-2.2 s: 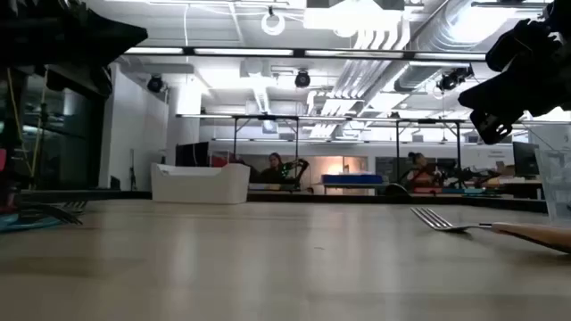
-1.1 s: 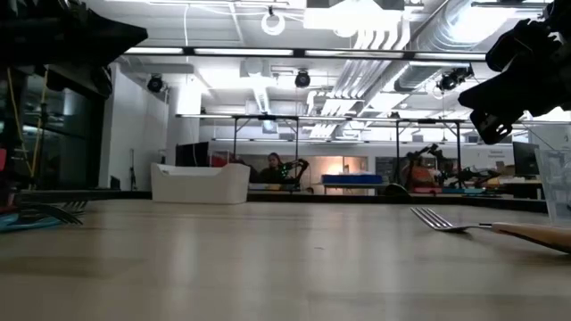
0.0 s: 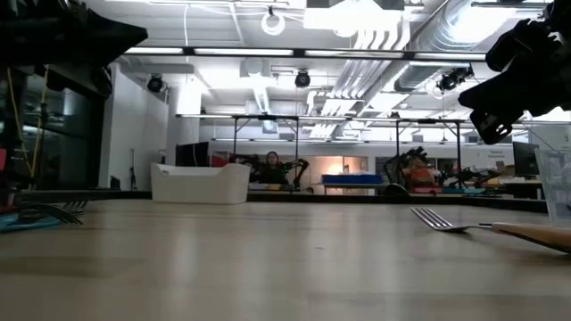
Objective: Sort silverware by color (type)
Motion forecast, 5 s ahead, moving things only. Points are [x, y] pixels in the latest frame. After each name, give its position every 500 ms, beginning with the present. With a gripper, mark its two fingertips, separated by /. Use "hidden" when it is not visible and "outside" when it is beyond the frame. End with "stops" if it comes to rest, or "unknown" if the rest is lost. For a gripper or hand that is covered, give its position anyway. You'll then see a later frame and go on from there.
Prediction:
robot's left gripper: [147, 33]/[147, 33] [147, 33]/[147, 33] [147, 33]/[147, 33] [147, 33]/[147, 33] [147, 33]/[147, 33] [147, 33]/[147, 33] [148, 36]/[148, 36] [146, 20]/[146, 20] outside outside [79, 156]/[12, 147]

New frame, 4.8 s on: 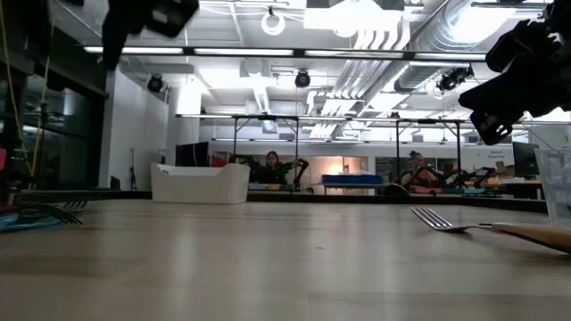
blue-handled fork: [29, 217] [29, 217] [41, 225] [197, 141] [294, 81] [278, 48] [245, 21] [243, 27] [243, 30] [248, 52] [232, 99]
blue-handled fork: [27, 220] [27, 220] [37, 222] [65, 212] [96, 211] [117, 219] stops
blue-handled fork: [27, 225] [27, 225] [34, 227] [62, 228] [79, 229] stops
robot's left gripper: [110, 77]/[52, 63] [38, 220]/outside [42, 242]/[29, 242] [223, 161]/[223, 161] [321, 83]/[321, 83] outside outside outside outside [259, 21]/[259, 21] [230, 102]/[230, 102]
robot's right gripper: [458, 103]/[458, 103] [459, 105]/[458, 105] [459, 106]/[459, 107] [459, 107]/[459, 107] [460, 110]/[460, 111] [461, 115]/[461, 116] [439, 27]/[438, 27] [378, 7]/[378, 7] [339, 8]/[339, 9] stops

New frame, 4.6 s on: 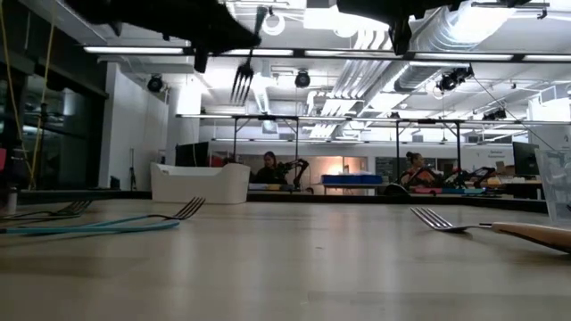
blue-handled fork: [250, 57] [228, 110] [206, 162] [189, 168] hidden hidden hidden hidden hidden hidden hidden
white plastic bin: [200, 184] [200, 184] [200, 184] [192, 184] [189, 184] stops
robot's left gripper: [260, 45]/[260, 45] [225, 113]/[225, 113] [210, 164]/[210, 164] [204, 173]/[204, 173] [197, 190]/[197, 190] [197, 192]/[197, 193] [197, 191]/[197, 194] [196, 190]/[196, 195] [211, 153]/[213, 157] [241, 62]/[248, 54] outside

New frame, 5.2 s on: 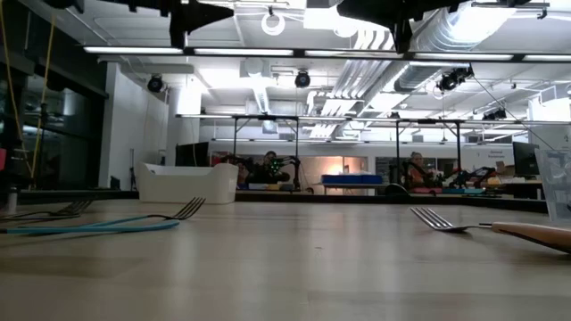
blue-handled fork: [119, 219] [119, 219] [119, 219] [119, 219] [119, 219] [119, 219] [120, 218] [141, 195] [194, 128] [227, 45] [223, 27]
robot's left gripper: [234, 11]/outside [235, 7]/outside [235, 9]/outside [234, 11]/outside [213, 69]/[218, 50] [167, 182]/[178, 175] [148, 228]/[160, 230] [156, 224]/[156, 224] [218, 130]/[218, 130] [247, 20]/[247, 20] outside
robot's right gripper: [337, 11]/[338, 11] outside outside outside outside [333, 5]/[334, 5] [334, 9]/[334, 9] [334, 9]/[334, 9] [334, 9]/[334, 9] [334, 4]/[334, 5] outside

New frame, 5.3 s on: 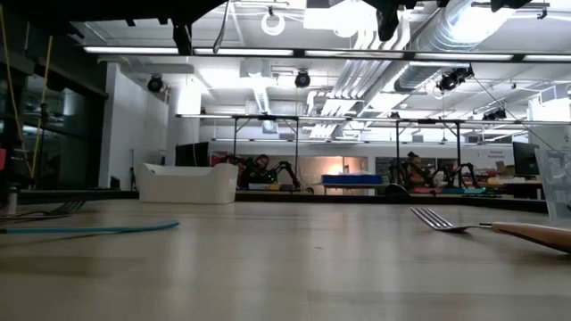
blue-handled fork: [222, 27] [234, 18] [217, 49] [195, 117] [189, 162] hidden hidden hidden hidden hidden hidden
robot's left gripper: outside outside [225, 34]/[225, 34] [202, 126]/[202, 126] [194, 170]/[194, 170] [205, 174]/[205, 174] [206, 182]/[206, 182] [204, 183]/[205, 183] [200, 183]/[203, 184] [199, 183]/[202, 184] [219, 110]/[224, 109]
robot's right gripper: outside outside outside outside outside [333, 0]/[333, 1] stops

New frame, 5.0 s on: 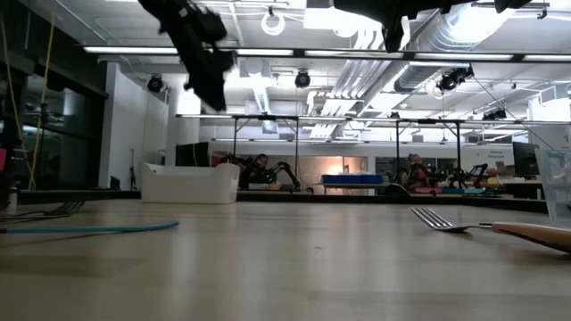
blue-handled fork: [79, 229] [79, 229] [79, 229] [79, 229] [79, 229] [79, 229] [79, 229] [81, 229] [93, 230] [130, 181] [183, 100]
all-metal fork: [38, 214] [38, 214] [38, 214] [38, 214] [38, 214] [38, 214] [38, 214] [38, 214] [38, 214] [44, 213] [54, 212]
robot's left gripper: [219, 110]/[224, 109] [214, 30]/[219, 24] outside outside outside outside [59, 109]/[20, 76] [47, 231]/[31, 227] [61, 250]/[53, 253] [75, 254]/[75, 254] [222, 91]/[222, 90]
robot's right gripper: [334, 3]/[334, 4] [334, 3]/[334, 4] [334, 3]/[334, 3] outside outside outside [336, 15]/[336, 15] [337, 23]/[337, 24] [339, 30]/[339, 30] stops

